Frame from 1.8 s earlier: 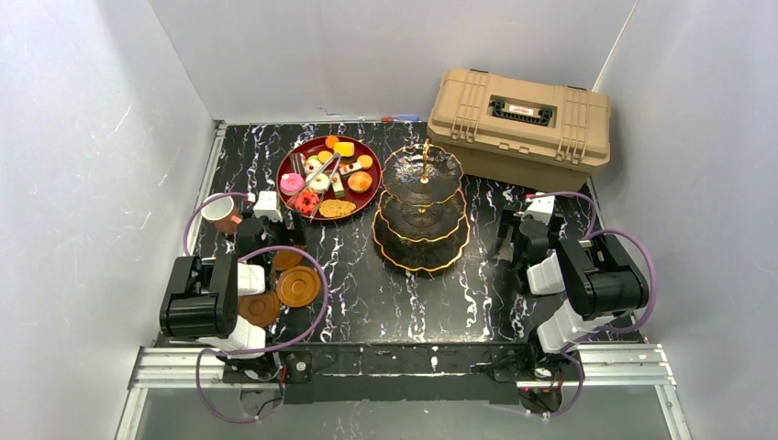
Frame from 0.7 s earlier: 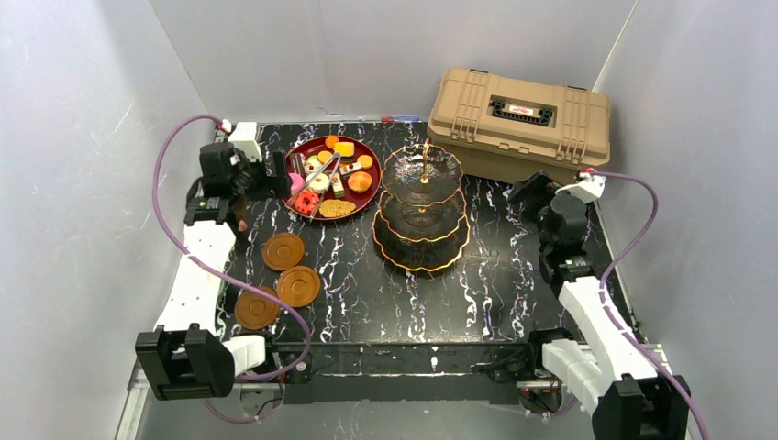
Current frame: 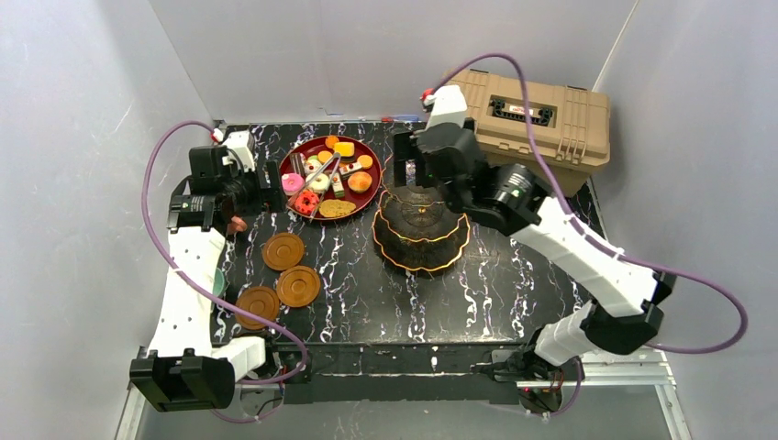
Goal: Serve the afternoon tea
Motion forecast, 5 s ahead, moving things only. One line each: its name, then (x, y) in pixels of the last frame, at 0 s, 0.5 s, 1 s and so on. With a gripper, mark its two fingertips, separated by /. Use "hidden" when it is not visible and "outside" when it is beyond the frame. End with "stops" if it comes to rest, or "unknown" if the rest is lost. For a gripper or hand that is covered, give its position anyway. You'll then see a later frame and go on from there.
black three-tier cake stand: (421, 215) (421, 215) (421, 215) (437, 208) (473, 216) stops
robot's right gripper: (398, 158)/(441, 151) (405, 151)/(432, 144) (417, 141)/(431, 138) (443, 132)/(443, 132) (476, 137)/(476, 137) (483, 145)/(496, 144) (462, 123)/(508, 118) (357, 167)/(391, 155) (355, 184)/(381, 178) (357, 197)/(375, 195) (369, 198)/(375, 198)

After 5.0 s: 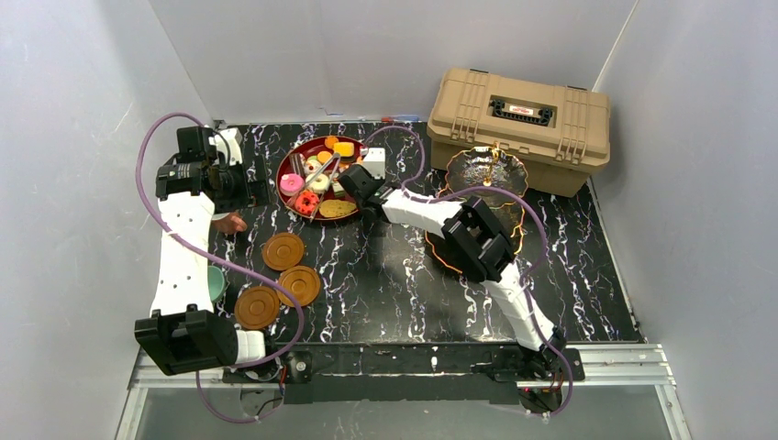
red round pastry tray: (328, 177) (328, 194) (333, 221) (338, 247) stops
metal tongs: (314, 180) (318, 199) (323, 229) (327, 258) (328, 260) (328, 260) (326, 257) (325, 256) (329, 260) (331, 266) (334, 269)
red donut: (308, 202) (311, 222) (314, 251) (317, 279) stops
brown wooden saucer: (283, 252) (283, 252) (273, 256) (263, 260) stops
brown wooden saucer: (298, 286) (298, 286) (294, 297) (289, 308) stops
robot's left gripper: (235, 208)/(273, 201) (236, 212)/(274, 207) (241, 225)/(278, 222) (265, 244)/(296, 247) (300, 250)/(318, 261) (315, 258)/(322, 263) (316, 254)/(316, 255) (311, 248)/(312, 249) (322, 247)/(323, 248) (326, 257)/(327, 258) (326, 258)/(327, 259)
robot's right gripper: (369, 198)/(374, 198) (376, 211)/(379, 211) (393, 245)/(396, 245) (386, 268)/(394, 268) (372, 252)/(405, 245) (383, 279)/(411, 260) (386, 278)/(412, 256) (380, 265)/(394, 236) (358, 271)/(359, 234) (333, 276)/(335, 240) (324, 263)/(327, 247)

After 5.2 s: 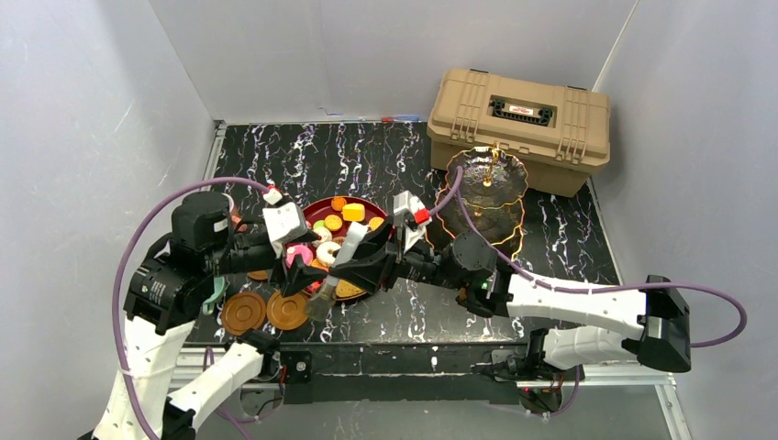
metal tongs: (337, 270) (354, 255) (348, 260) (337, 257) stops
robot's left gripper: (320, 238)/(331, 270) (316, 226)/(331, 267) (319, 192)/(338, 220) (327, 202)/(343, 230) (321, 198)/(344, 235) (288, 197)/(321, 227) (276, 196)/(312, 224) (276, 196)/(311, 225) stops
robot's right gripper: (329, 266)/(333, 252) (342, 258)/(349, 245) (334, 267)/(341, 254) (321, 259)/(328, 246) (327, 252)/(336, 240) (327, 253)/(337, 242) (322, 260)/(332, 248) (314, 268)/(328, 250) (311, 269)/(323, 254) (320, 269)/(330, 257) (311, 263)/(320, 251)

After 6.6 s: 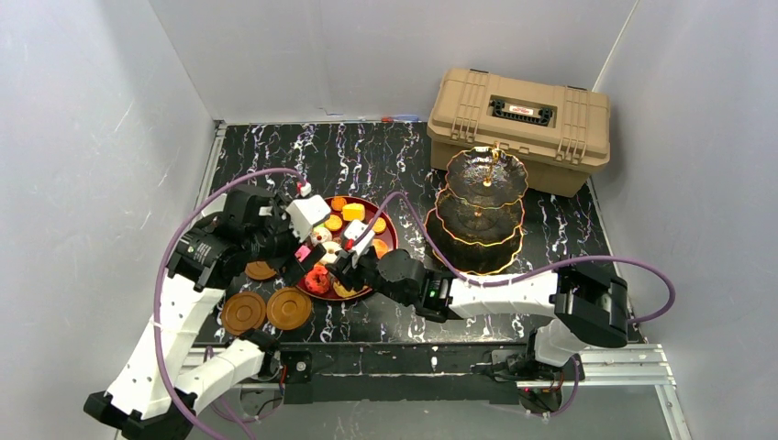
metal tongs: (337, 255) (331, 258) (326, 246) (321, 238) (322, 233) (318, 235) (316, 237) (315, 244) (313, 251) (318, 264) (318, 279)
robot's left gripper: (288, 234)/(312, 267) (299, 249)/(316, 288) (312, 241)/(322, 265) (315, 248)/(319, 257) (324, 250)/(328, 258) (323, 251)/(327, 259) (315, 240)/(329, 267) (308, 245)/(324, 280) (294, 237)/(313, 264) (306, 264)/(316, 297) (318, 291)/(319, 299)
robot's right gripper: (325, 264)/(334, 253) (327, 249)/(336, 238) (315, 243)/(324, 232) (309, 243)/(335, 218) (346, 243)/(365, 219) (325, 237)/(337, 222) (321, 220)/(321, 220) (329, 225)/(329, 225) (322, 241)/(322, 241) (328, 243)/(328, 243) (317, 256)/(317, 256)

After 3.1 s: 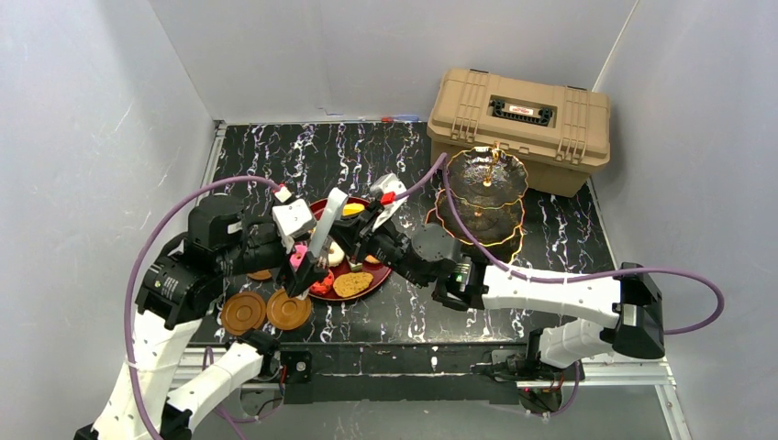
metal tongs: (317, 238) (314, 246) (314, 254) (320, 267) (316, 283) (315, 284) (316, 284) (315, 284) (313, 283) (315, 268) (324, 251)
robot's left gripper: (312, 236)/(330, 270) (307, 246)/(323, 280) (294, 238)/(310, 263) (308, 267)/(316, 302) (318, 294)/(319, 301) (318, 305)/(318, 307) (319, 301)/(319, 303) (318, 302)/(318, 304) (315, 300)/(315, 303) (313, 282)/(316, 306) (287, 235)/(311, 278)
robot's right gripper: (323, 221)/(323, 221) (328, 230)/(328, 230) (322, 241)/(322, 241) (328, 243)/(328, 243) (315, 258)/(315, 258) (317, 270)/(321, 260) (323, 286)/(331, 240) (302, 296)/(300, 255) (303, 291)/(302, 271) (309, 271)/(310, 259) (320, 245)/(325, 235)

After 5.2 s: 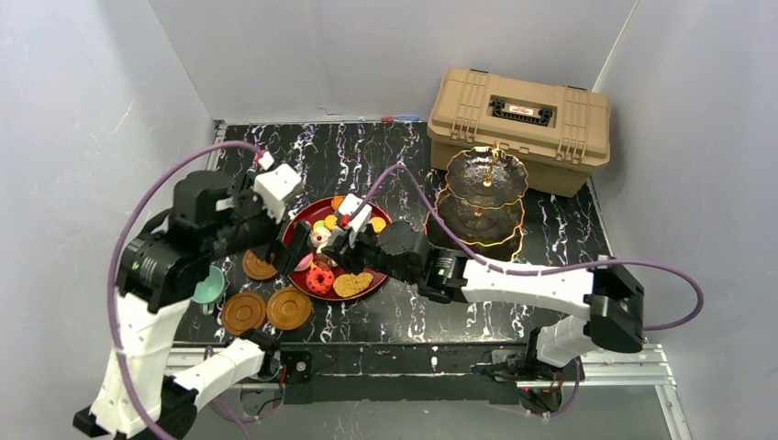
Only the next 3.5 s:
metal tongs: (328, 248) (321, 254) (320, 259) (319, 265) (318, 267) (317, 267) (325, 259) (362, 242)
red donut: (320, 280) (320, 280) (320, 280) (320, 280) (320, 280) (320, 280) (325, 271) (357, 251)
robot's left gripper: (280, 215)/(313, 247) (251, 203)/(293, 223) (243, 207)/(285, 221) (246, 212)/(287, 226) stops
robot's right gripper: (321, 248)/(327, 239) (314, 251)/(321, 243) (313, 263)/(324, 251) (310, 266)/(324, 250) (310, 268)/(324, 253) (308, 269)/(322, 254) (313, 263)/(326, 249) (352, 238)/(368, 226)

